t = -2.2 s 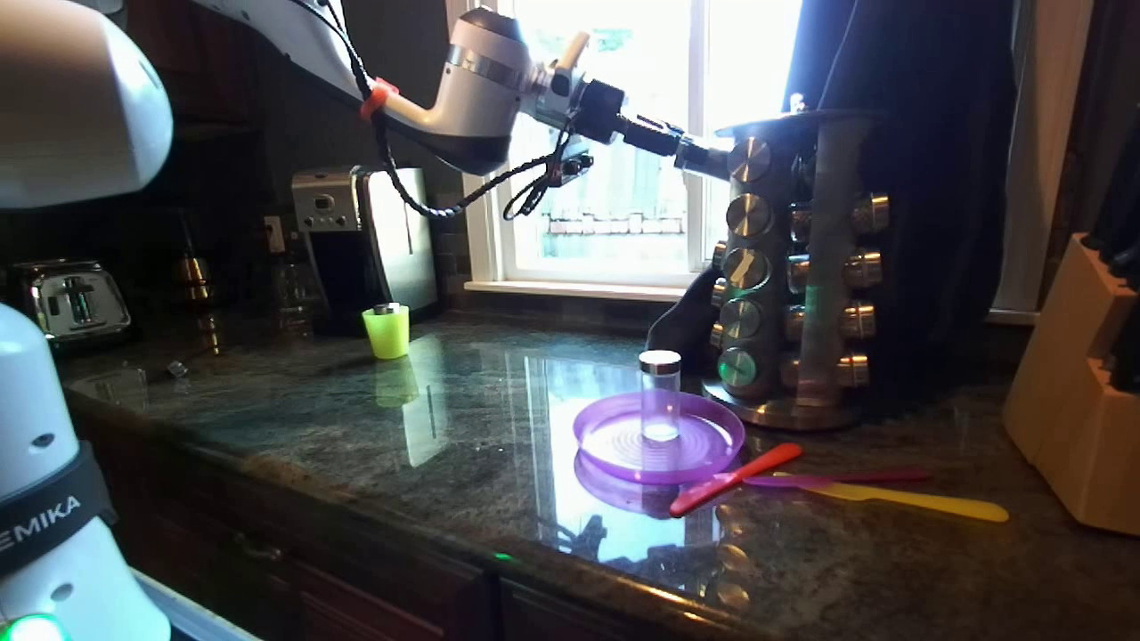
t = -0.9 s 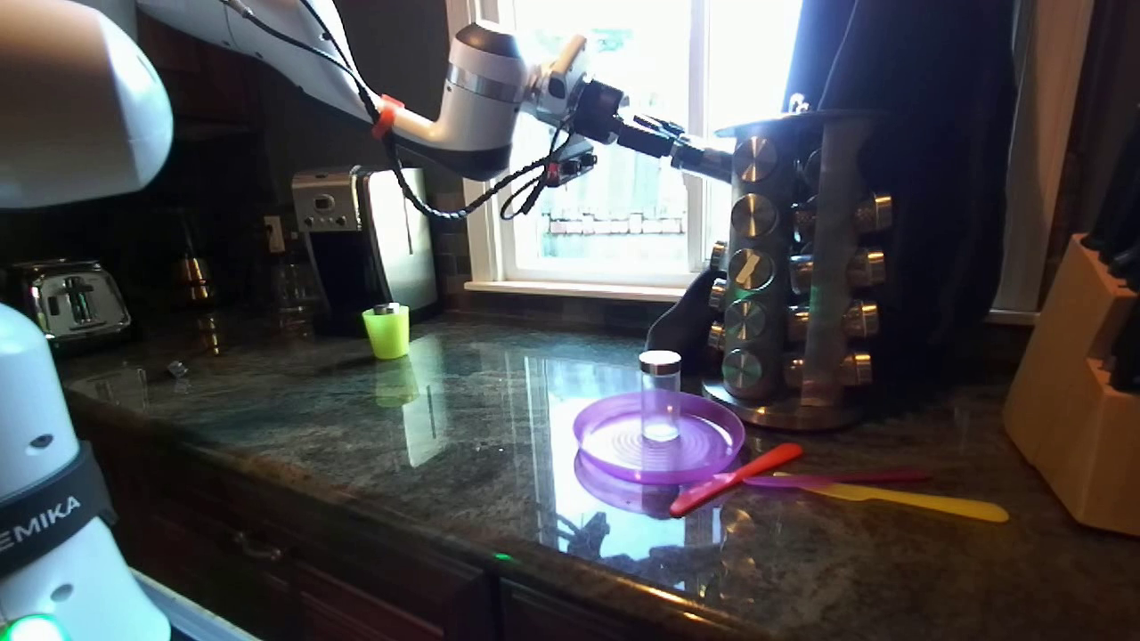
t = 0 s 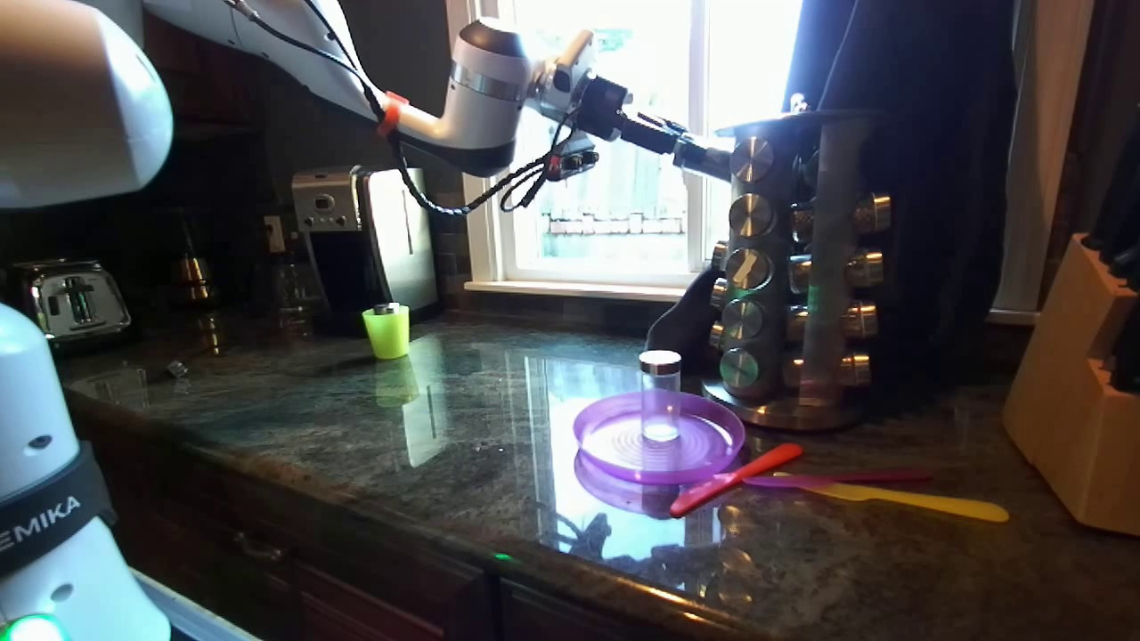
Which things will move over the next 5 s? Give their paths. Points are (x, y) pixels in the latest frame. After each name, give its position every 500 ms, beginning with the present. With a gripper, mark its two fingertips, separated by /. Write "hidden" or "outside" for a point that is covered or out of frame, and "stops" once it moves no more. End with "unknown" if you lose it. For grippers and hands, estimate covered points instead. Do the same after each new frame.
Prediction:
spice jar with metal lid: (709, 162) (709, 161) (709, 160) (711, 162) (709, 166) (707, 170) (699, 172) (690, 171) (682, 170) stops
gripper: (704, 159)/(709, 155) (702, 158)/(708, 155) (711, 159)/(714, 156) (716, 160)/(717, 157) (714, 159)/(715, 159) (705, 164)/(710, 166) (695, 164)/(701, 168) (685, 159)/(692, 165) (674, 164)/(678, 169) (679, 159)/(682, 164) (680, 155)/(681, 159)

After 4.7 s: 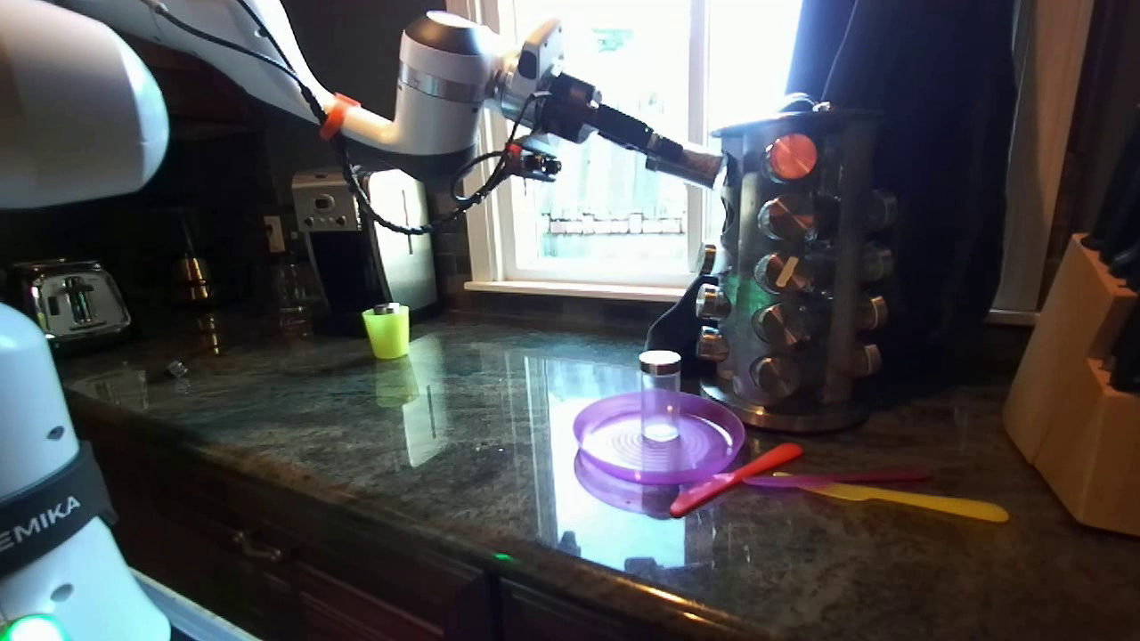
spice jar with metal lid: (684, 164) (685, 163) (685, 161) (687, 160) (692, 159) (699, 160) (703, 162) stops
gripper: (680, 156)/(682, 161) (680, 155)/(681, 159) (680, 156)/(680, 158) (683, 155)/(683, 157) (686, 153)/(686, 154) (694, 157)/(692, 156) (698, 158)/(695, 155) (705, 160)/(703, 153) stops

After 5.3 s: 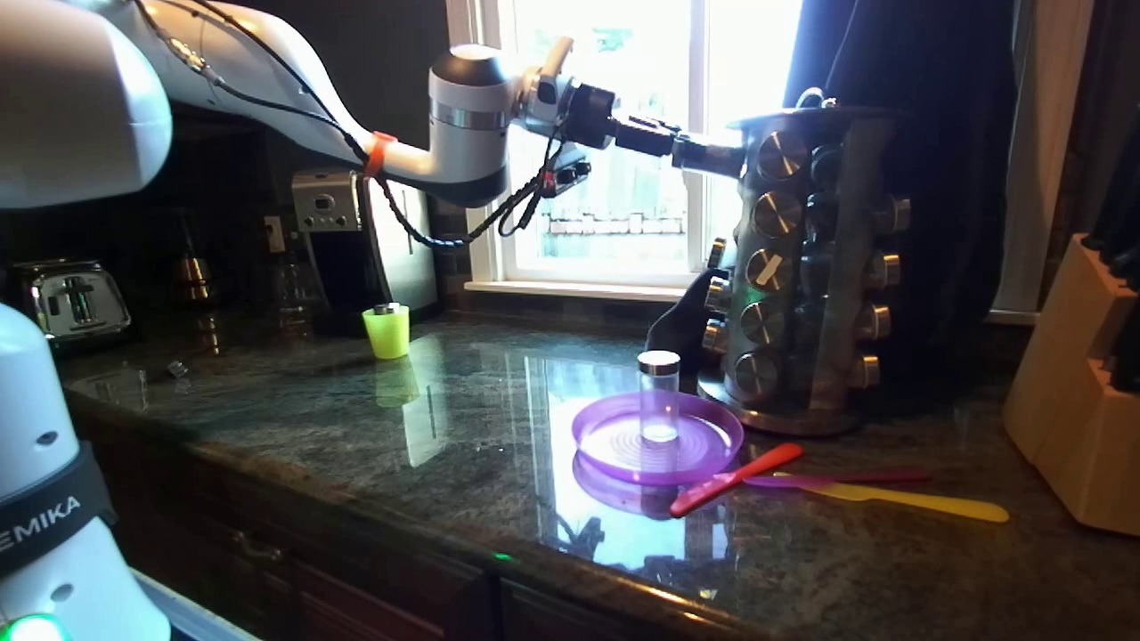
gripper: (703, 156)/(706, 152) (707, 154)/(711, 151) (708, 153)/(714, 151) (702, 156)/(710, 155) (699, 158)/(708, 157) (705, 158)/(714, 156) (709, 155)/(721, 153) (709, 152)/(725, 151) (714, 155)/(727, 154) (714, 173)/(723, 174) (714, 172)/(723, 174)

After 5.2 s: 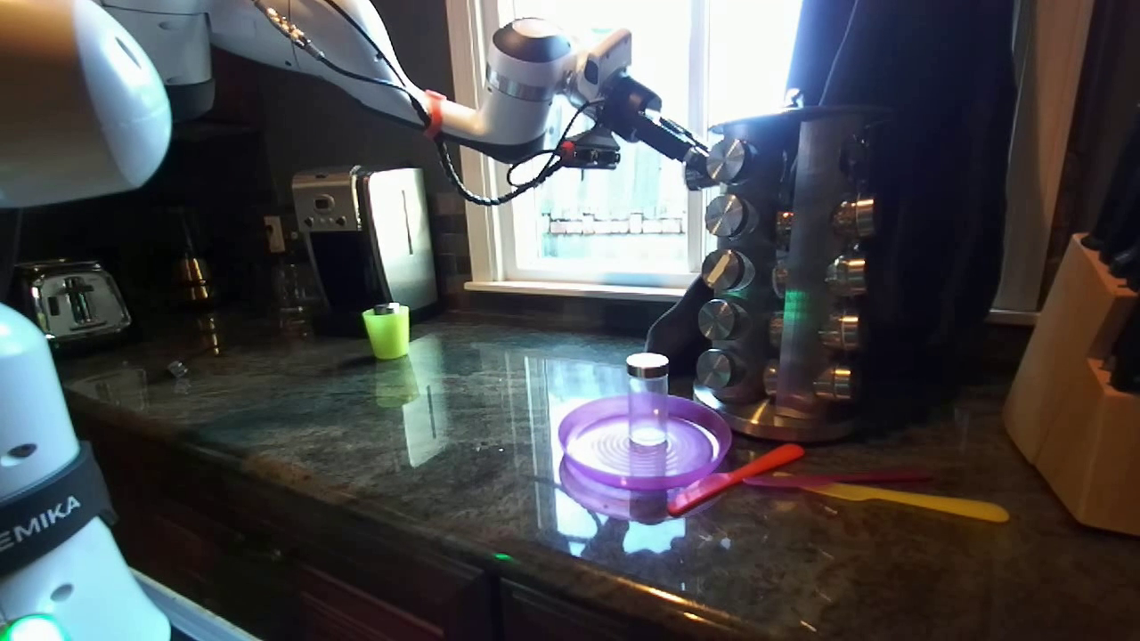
gripper: (714, 172)/(724, 173) (712, 172)/(725, 173) (713, 168)/(728, 170) (710, 165)/(723, 172) (706, 167)/(715, 180) (705, 166)/(712, 181) (704, 166)/(712, 183) (695, 160)/(711, 191) (691, 161)/(702, 195) (667, 167)/(673, 204) (634, 171)/(640, 195)

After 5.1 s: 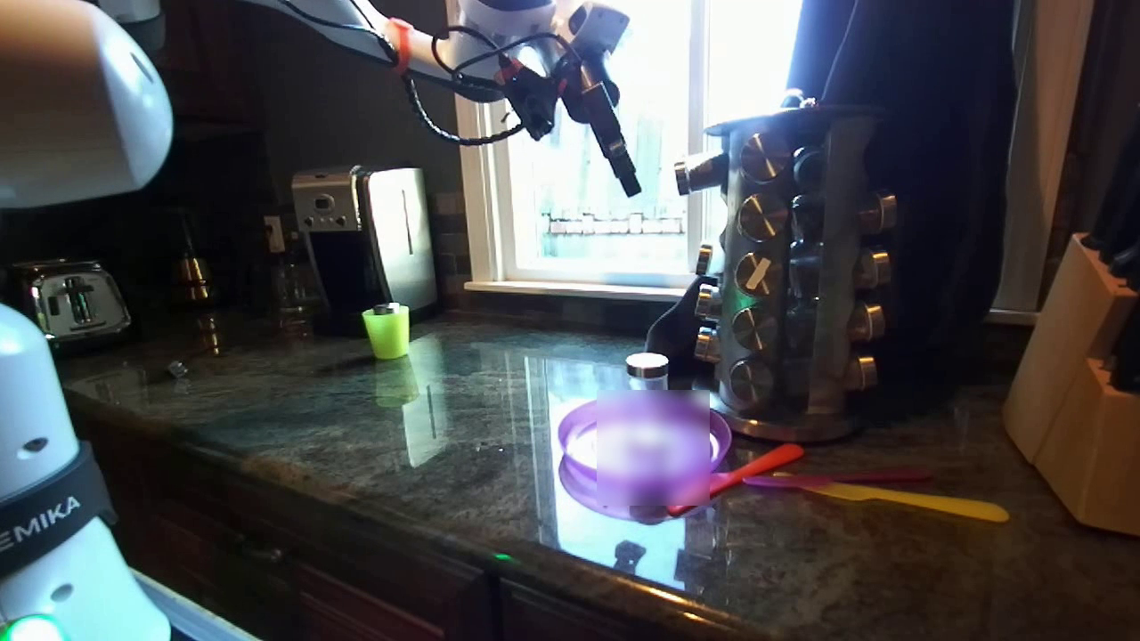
spice jar with metal lid: (709, 171) (709, 171) (709, 171) (709, 171) (710, 171) (715, 171) (725, 170) (733, 172) hidden hidden hidden
gripper: (630, 175)/(636, 195) (623, 200)/(625, 203) (643, 194)/(643, 194) (659, 189)/(660, 189) (671, 180)/(671, 180) (673, 177)/(674, 177) (688, 168)/(688, 168) (701, 169)/(701, 169) (715, 171)/(715, 171) stops

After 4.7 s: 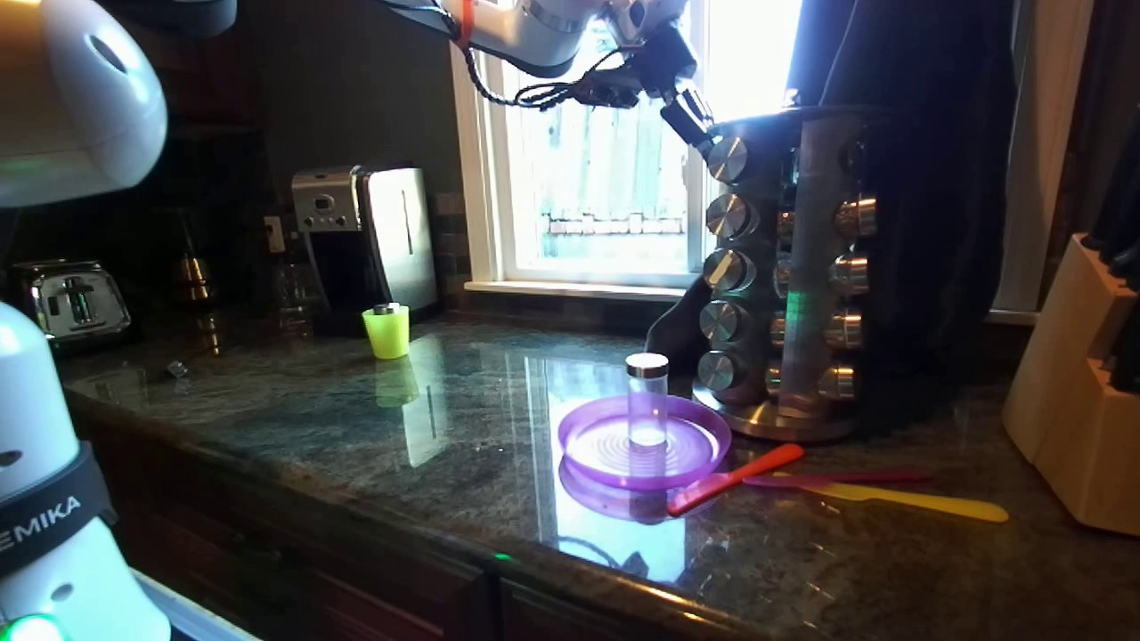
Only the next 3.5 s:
gripper: (720, 171)/(720, 171) (721, 168)/(721, 168) (722, 167)/(723, 166) (728, 166)/(728, 166) (721, 169)/(722, 169) (702, 165)/(703, 165) (673, 140)/(682, 152) (657, 87)/(651, 127)

